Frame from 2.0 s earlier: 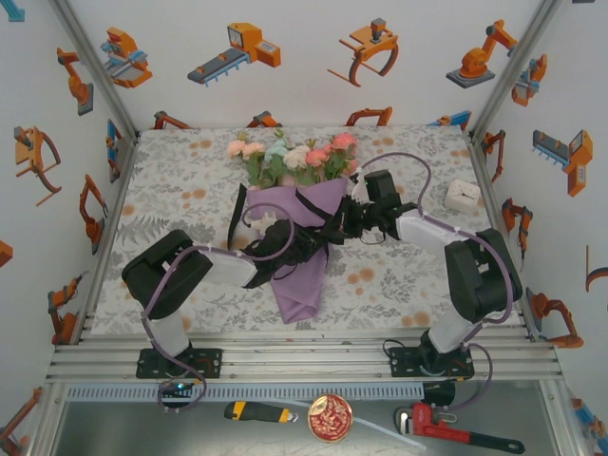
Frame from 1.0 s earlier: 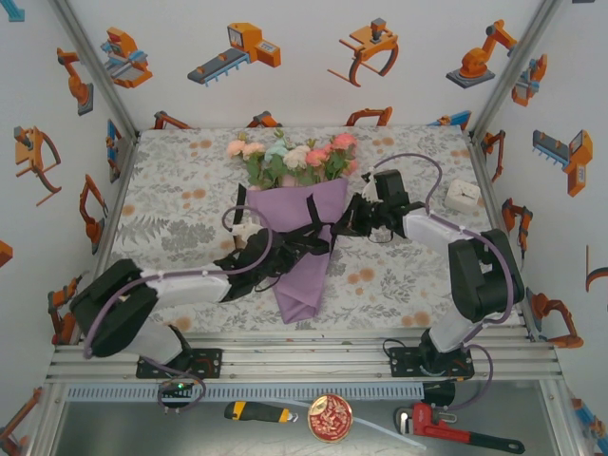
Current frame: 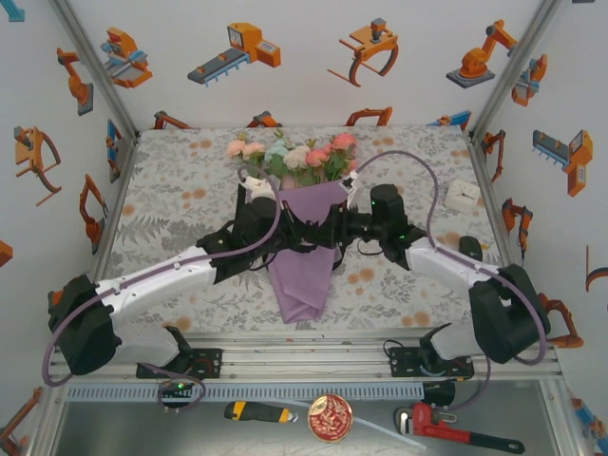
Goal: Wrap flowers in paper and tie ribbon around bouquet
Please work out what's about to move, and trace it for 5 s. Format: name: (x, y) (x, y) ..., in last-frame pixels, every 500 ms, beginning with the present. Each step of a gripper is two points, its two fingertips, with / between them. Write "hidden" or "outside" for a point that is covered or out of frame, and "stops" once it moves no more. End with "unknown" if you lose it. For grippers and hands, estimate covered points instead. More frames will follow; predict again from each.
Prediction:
black ribbon with gold lettering: (292, 240) (291, 240) (291, 240) (292, 241) (292, 243) (292, 243) (297, 243) (301, 251) (307, 257) stops
robot's left gripper: (303, 212)/(303, 212) (258, 205)/(270, 199) (219, 250)/(227, 231) (231, 239)/(231, 239) (219, 227)/(219, 227) (222, 230)/(222, 230) (211, 230)/(211, 230) (170, 246)/(170, 246) (136, 276)/(136, 276) (166, 229)/(175, 211) (258, 233)/(278, 250)
robot's right gripper: (311, 222)/(320, 220) (313, 213)/(313, 213) (317, 213)/(317, 213) (319, 217)/(322, 217) (338, 222)/(360, 216) (337, 242)/(355, 248) (371, 232)/(371, 232) (437, 224)/(437, 224) (482, 240)/(482, 240) (435, 201)/(443, 216) (341, 250)/(355, 240)

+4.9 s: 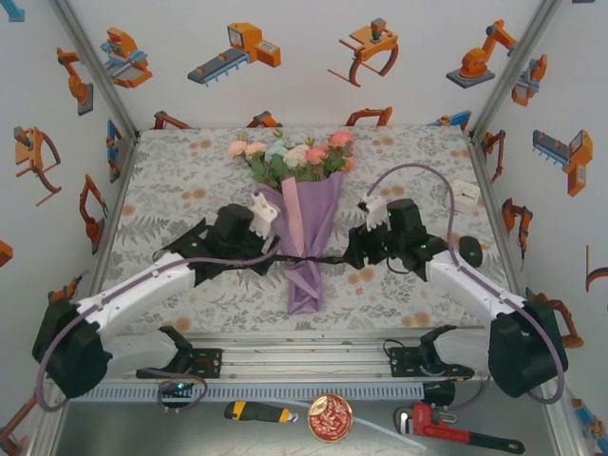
robot's left gripper: (255, 229)/(276, 243) (260, 236)/(279, 255) (267, 240)/(267, 240) (248, 236)/(248, 236) (256, 223)/(274, 228) (208, 233)/(232, 231) (212, 248)/(237, 245) (236, 246)/(257, 247) (264, 253)/(274, 257) (243, 217)/(243, 217) (256, 203)/(256, 203)
robot's right gripper: (343, 243)/(358, 236) (325, 260)/(341, 244) (335, 242)/(335, 242) (361, 240)/(361, 240) (341, 226)/(356, 227) (367, 236)/(388, 230) (356, 262)/(370, 246) (353, 256)/(353, 256) (358, 233)/(358, 233) (361, 220)/(361, 220) (333, 195)/(333, 195)

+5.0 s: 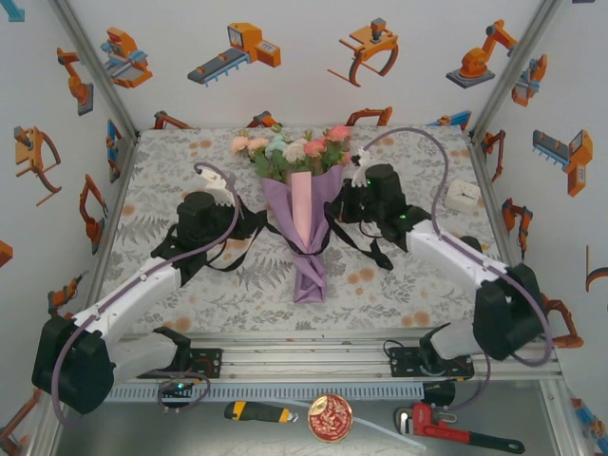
black ribbon with gold lettering: (300, 251) (300, 251) (300, 251) (300, 251) (300, 251) (297, 248) (292, 244) stops
robot's left gripper: (256, 203)/(256, 203) (265, 203)/(265, 203) (266, 204)/(266, 204) (266, 204)/(266, 204) (266, 204)/(266, 204) (261, 204)/(261, 204) (248, 202)/(248, 202) (257, 213)/(257, 213) (262, 216)/(262, 216) (283, 207)/(283, 207) (248, 231)/(248, 231)
robot's right gripper: (331, 195)/(331, 195) (307, 196)/(319, 197) (333, 212)/(347, 208) (328, 236)/(341, 227) (320, 232)/(332, 224) (330, 217)/(330, 217) (347, 191)/(347, 191) (280, 190)/(280, 190) (269, 188)/(278, 183) (302, 183)/(302, 183) (246, 212)/(258, 206)

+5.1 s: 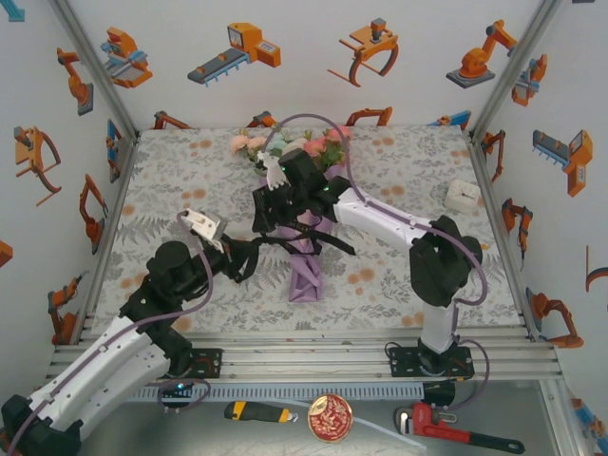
robot's left gripper: (249, 231)/(249, 231) (273, 214)/(273, 214) (319, 174)/(321, 176) (291, 166)/(302, 168) (239, 217)/(251, 216) (257, 216)/(270, 213) (267, 217)/(267, 217) (258, 212)/(258, 212) (283, 211)/(283, 211) (293, 224)/(293, 224) (292, 224)/(292, 224)
robot's right gripper: (251, 213)/(264, 207) (289, 200)/(302, 195) (349, 205)/(367, 203) (340, 213)/(357, 212) (327, 211)/(344, 211) (329, 200)/(329, 200) (320, 190)/(320, 190) (280, 178)/(286, 177) (303, 183)/(316, 180) (311, 232)/(322, 228) (310, 228)/(310, 228)

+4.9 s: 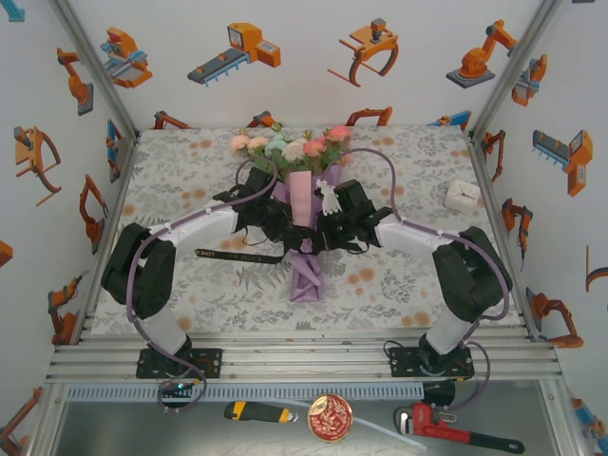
robot's left gripper: (292, 224)/(292, 224) (300, 222)/(300, 222) (296, 223)/(296, 223) (292, 223)/(292, 223) (292, 223)/(292, 223) (303, 221)/(303, 221) (309, 228)/(309, 228) (313, 232)/(313, 232) (309, 231)/(309, 231) stops
robot's right gripper: (311, 234)/(312, 234) (304, 232)/(310, 230) (305, 232)/(313, 230) (306, 222)/(315, 220) (309, 219)/(309, 219) (301, 227)/(302, 226) (300, 232)/(307, 229) (324, 228)/(332, 225) (325, 237)/(331, 237) (312, 238)/(320, 234) (310, 231)/(318, 228)

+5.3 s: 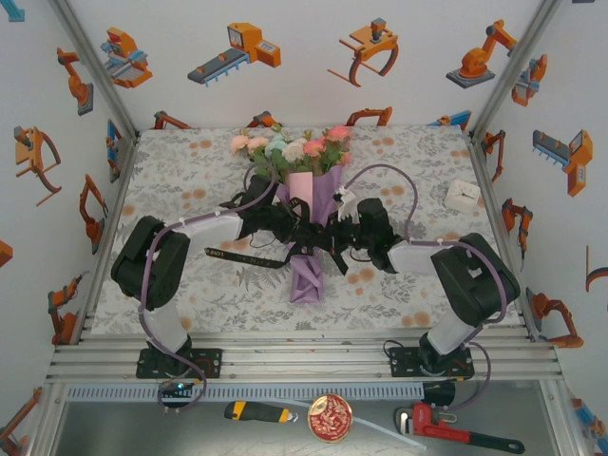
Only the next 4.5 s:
robot's left gripper: (306, 226)/(306, 226) (291, 216)/(296, 212) (297, 227)/(305, 223) (305, 229)/(311, 226) (309, 228)/(309, 228) (300, 222)/(300, 222) (292, 221)/(292, 221) stops

